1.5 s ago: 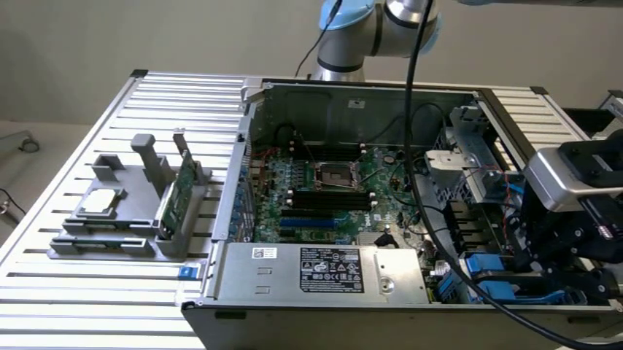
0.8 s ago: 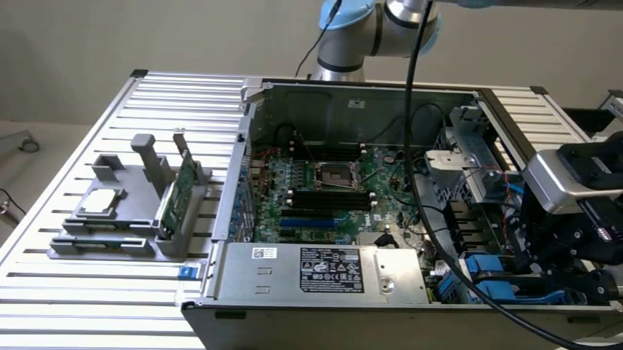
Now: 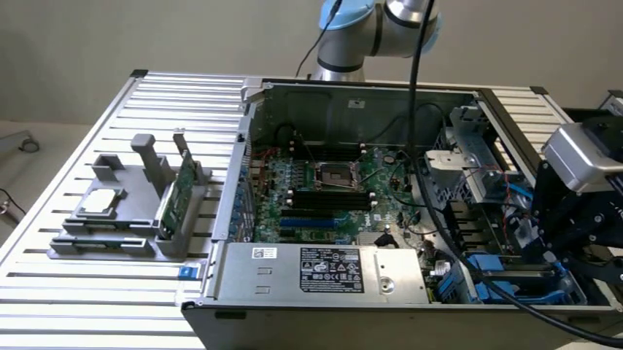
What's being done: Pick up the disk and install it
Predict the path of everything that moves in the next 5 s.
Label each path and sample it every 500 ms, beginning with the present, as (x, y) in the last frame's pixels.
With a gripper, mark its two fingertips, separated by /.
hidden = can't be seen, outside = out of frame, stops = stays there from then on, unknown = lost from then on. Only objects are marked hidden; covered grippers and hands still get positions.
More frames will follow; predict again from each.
gripper: (530, 259)/(530, 260) (539, 251)/(539, 251) (539, 250)/(539, 251) (539, 250)/(539, 251) (539, 250)/(539, 251) (535, 243)/(543, 258) (531, 236)/(548, 266) stops

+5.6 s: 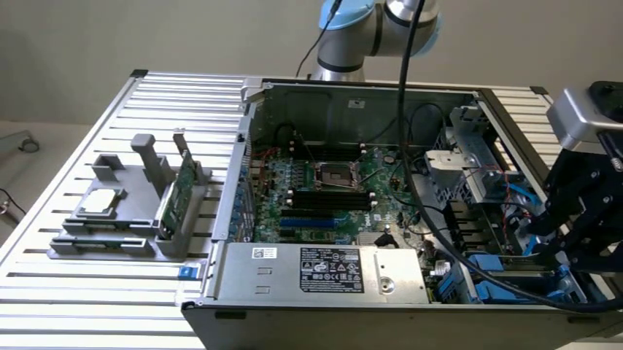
gripper: (536, 234)/(544, 263) (538, 234)/(544, 262) (540, 234)/(543, 261) (542, 234)/(543, 260) (545, 234)/(542, 260) (547, 235)/(542, 259) (550, 236)/(542, 258) (552, 237)/(541, 258) (555, 238)/(541, 257) (558, 239)/(541, 256) (560, 240)/(541, 256)

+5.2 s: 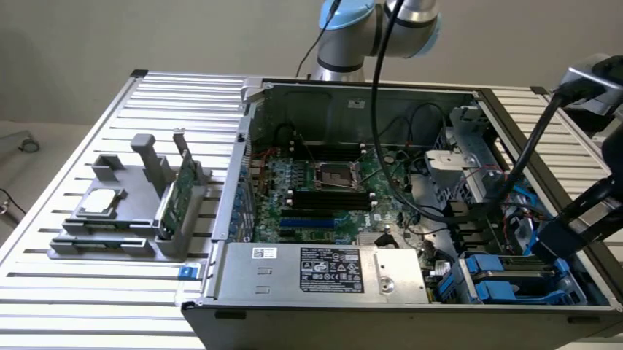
gripper: (561, 241)/(541, 255) (564, 242)/(541, 255) (565, 245)/(542, 254) (564, 247)/(545, 253) (566, 249)/(546, 253) (568, 251)/(546, 253) (570, 253)/(547, 253) (572, 255)/(548, 253) (573, 257)/(548, 253) (574, 259)/(548, 254) (573, 263)/(548, 255)

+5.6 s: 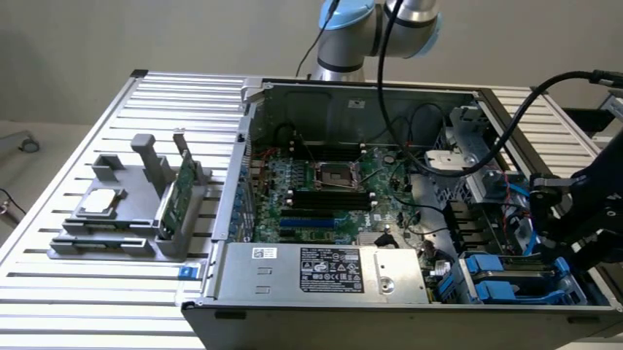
gripper: (572, 267)/(546, 258) (570, 271)/(545, 260) (567, 274)/(542, 262) (565, 274)/(540, 261) (563, 271)/(539, 258) (562, 268)/(538, 255) (564, 265)/(540, 252) (565, 263)/(541, 251) (563, 262)/(540, 249) (560, 259)/(538, 246) (559, 256)/(537, 243)

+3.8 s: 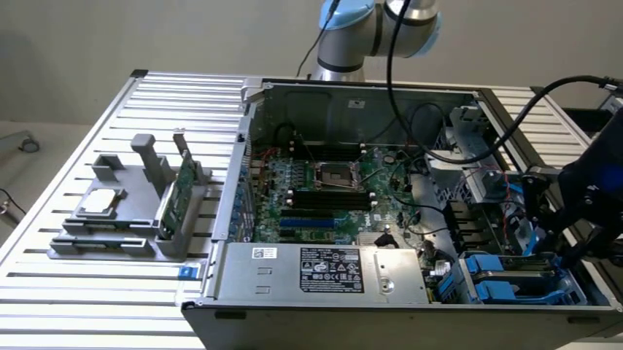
gripper: (564, 262)/(540, 250) (561, 260)/(539, 247) (560, 257)/(538, 244) (558, 255)/(536, 242) (556, 254)/(535, 241) (554, 252)/(533, 240) (553, 251)/(532, 238) (555, 248)/(534, 235) stops

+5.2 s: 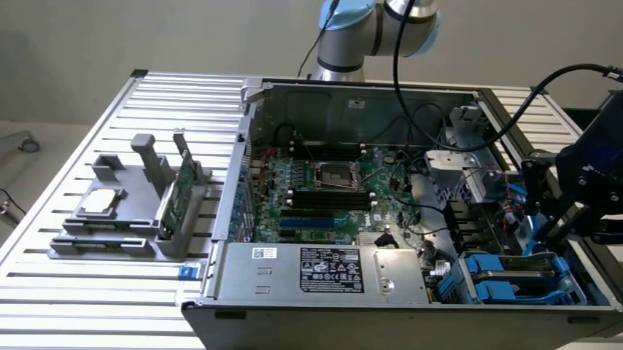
gripper: (551, 243)/(538, 236) (548, 241)/(541, 237) (546, 241)/(540, 237) (546, 241)/(540, 237) (543, 241)/(537, 237) (536, 240)/(530, 236) (531, 239)/(525, 235) stops

